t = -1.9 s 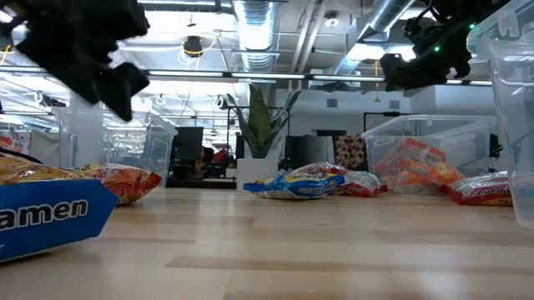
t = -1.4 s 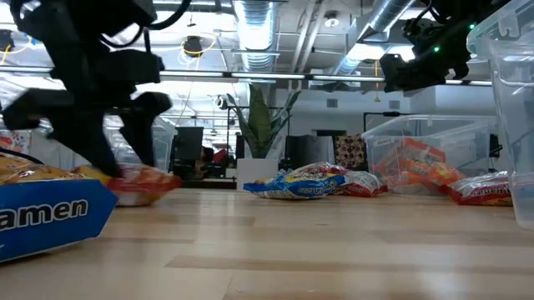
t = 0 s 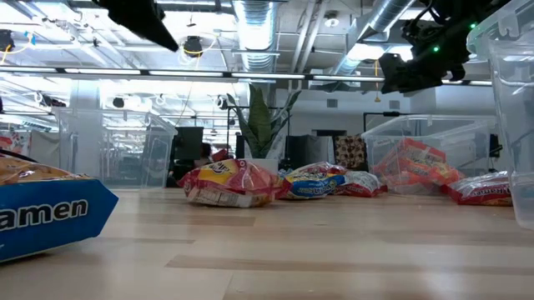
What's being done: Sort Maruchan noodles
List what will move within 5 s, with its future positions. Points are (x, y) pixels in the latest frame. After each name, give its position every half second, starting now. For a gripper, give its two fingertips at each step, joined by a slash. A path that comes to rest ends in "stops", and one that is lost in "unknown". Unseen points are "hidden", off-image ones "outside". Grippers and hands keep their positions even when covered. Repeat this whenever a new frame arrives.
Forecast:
red ramen packet: (233, 183) (233, 183) (236, 184) (246, 184) (230, 137) (191, 75) (140, 105) (135, 158) (133, 168) stops
robot's left gripper: (179, 50)/(178, 50) (219, 101)/(206, 96) (254, 160)/(232, 167) (238, 196)/(233, 201) (238, 128)/(238, 128) (193, 50)/(193, 50) (135, 99)/(135, 99) (149, 96)/(156, 102) (197, 75)/(203, 70) (221, 47)/(223, 37) (220, 44)/(221, 33)
robot's right gripper: (381, 91)/(399, 90) (381, 92)/(398, 91) (380, 92)/(398, 91) (378, 97)/(395, 96) (377, 99)/(394, 97) (377, 99)/(394, 97) (377, 98)/(394, 97) (377, 98)/(394, 97) (359, 96)/(373, 100) (327, 110)/(342, 120) (314, 143)/(332, 142)

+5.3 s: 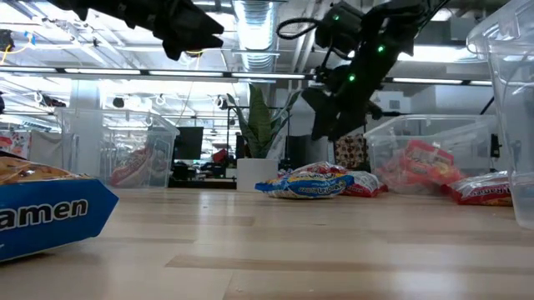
red ramen packet: (320, 177) (320, 178) (320, 181) (315, 179) (285, 137) (227, 174) (215, 181) (215, 181) (201, 153) (179, 107) (159, 73)
blue ramen packet: (305, 186) (305, 186) (305, 186) (300, 187) (294, 187) (297, 187) (297, 187) (297, 187) (300, 186) (305, 186) (310, 186)
robot's left gripper: (221, 41)/(222, 30) (221, 41)/(222, 31) (219, 27)/(219, 15) outside outside outside stops
robot's right gripper: (312, 143)/(329, 144) (300, 169)/(318, 165) (312, 178)/(324, 173) (317, 178)/(317, 178) (281, 108)/(281, 108) (242, 49)/(242, 49) (216, 71)/(219, 81) (219, 133)/(219, 135) (246, 201)/(244, 191) (203, 139)/(203, 139) (176, 80)/(177, 80)

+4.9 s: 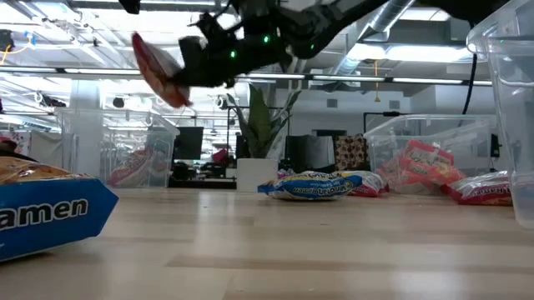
red ramen packet: (160, 71) (153, 81) (145, 92) (135, 153) (133, 163) stops
blue ramen packet: (310, 186) (310, 186) (310, 186) (310, 186) (310, 186) (310, 186) (310, 186) (307, 185) (303, 184) (355, 105) (394, 47)
robot's right gripper: (171, 80)/(171, 80) (181, 66)/(181, 66) (149, 92)/(150, 93) (147, 92)/(160, 97) (208, 89)/(215, 92) (282, 119)/(283, 120) (313, 133)/(323, 140) (313, 178)/(326, 178) (321, 194)/(325, 192) (332, 138)/(332, 138) outside

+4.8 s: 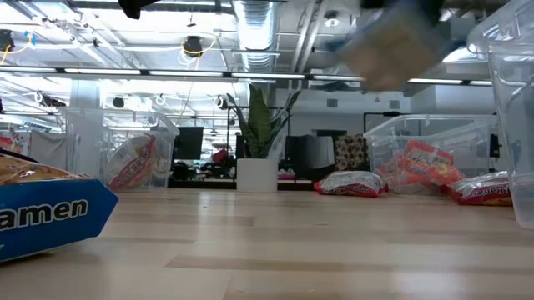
red ramen packet: (351, 184) (351, 184) (351, 184) (351, 184) (351, 184) (351, 184) (350, 183) (350, 181) (329, 164) (232, 90) (177, 78)
clear plastic bin: (512, 112) (512, 112) (502, 113) stops
robot's right gripper: (390, 55)/(390, 56) outside outside outside/(502, 4) (357, 77)/(357, 77) (331, 157)/(338, 151) (333, 182)/(338, 170) (347, 199)/(349, 189) (328, 153)/(328, 153) (204, 23)/(204, 23) (172, 35)/(172, 35)

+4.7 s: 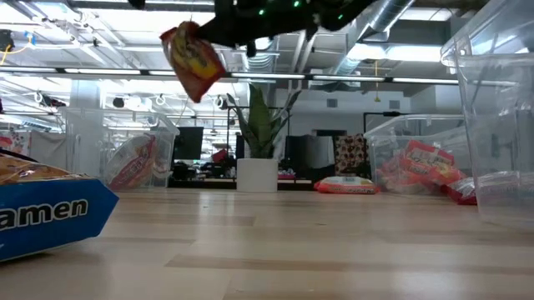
red ramen packet: (193, 61) (166, 90) (139, 119) (112, 148) stops
red ramen packet: (486, 189) (486, 189) (486, 189) (486, 189) (486, 189) (486, 189) (486, 189) (486, 189) (485, 189) (455, 183) (312, 105)
robot's left gripper: outside outside outside outside outside outside (213, 4)/outside (215, 6)/outside (215, 8)/outside (213, 3)/outside outside
robot's right gripper: (195, 33)/(195, 33) (162, 36)/(162, 36) (152, 63)/(160, 71) (174, 38)/(184, 51) (261, 41)/(262, 55) (335, 73)/(330, 84) (381, 83)/(382, 97) (497, 157)/(506, 150) (505, 194)/(508, 177) (493, 189)/(493, 188) (312, 97)/(312, 97)

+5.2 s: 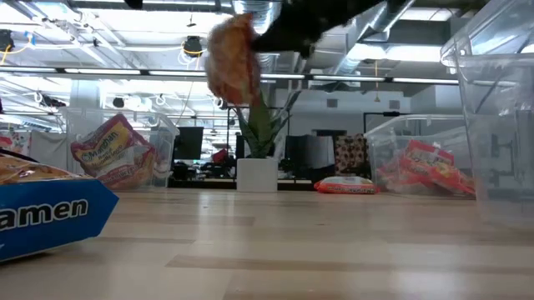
red ramen packet: (234, 60) (186, 63) (140, 68) (131, 99) (128, 112) (128, 112) (128, 112) (128, 112) (128, 112) (128, 112) (130, 116)
robot's left gripper: outside outside outside outside outside (168, 51)/(172, 48) (158, 84)/(158, 84) (151, 73)/(151, 73) (106, 82)/(106, 82) (123, 91)/(123, 91) (126, 100)/(126, 100)
robot's right gripper: (250, 51)/(250, 51) (187, 62)/(187, 62) (149, 58)/(150, 59) (164, 66)/(176, 77) (220, 94)/(224, 104) (260, 85)/(264, 91) (314, 72)/(323, 78) (321, 82)/(333, 86) stops

